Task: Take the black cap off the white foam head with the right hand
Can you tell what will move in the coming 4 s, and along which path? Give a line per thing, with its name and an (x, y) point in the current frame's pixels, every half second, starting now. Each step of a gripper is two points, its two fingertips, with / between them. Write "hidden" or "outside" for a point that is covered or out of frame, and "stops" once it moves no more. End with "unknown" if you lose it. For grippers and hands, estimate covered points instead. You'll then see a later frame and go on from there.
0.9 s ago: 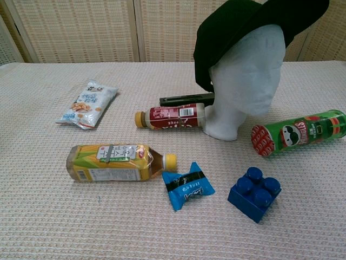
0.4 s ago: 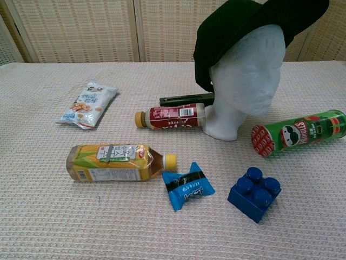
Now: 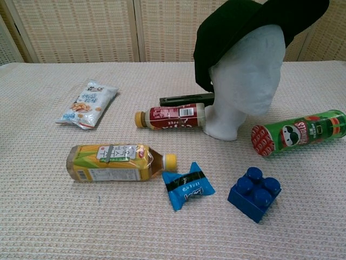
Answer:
black cap: (253, 36) (253, 36) (252, 35) (255, 28) (269, 13) (305, 20) (317, 62) (307, 85) (301, 93)
black robot gripper: outside outside (288, 22)/(286, 30) (274, 10)/(275, 18) outside outside outside (319, 30)/(322, 52) outside

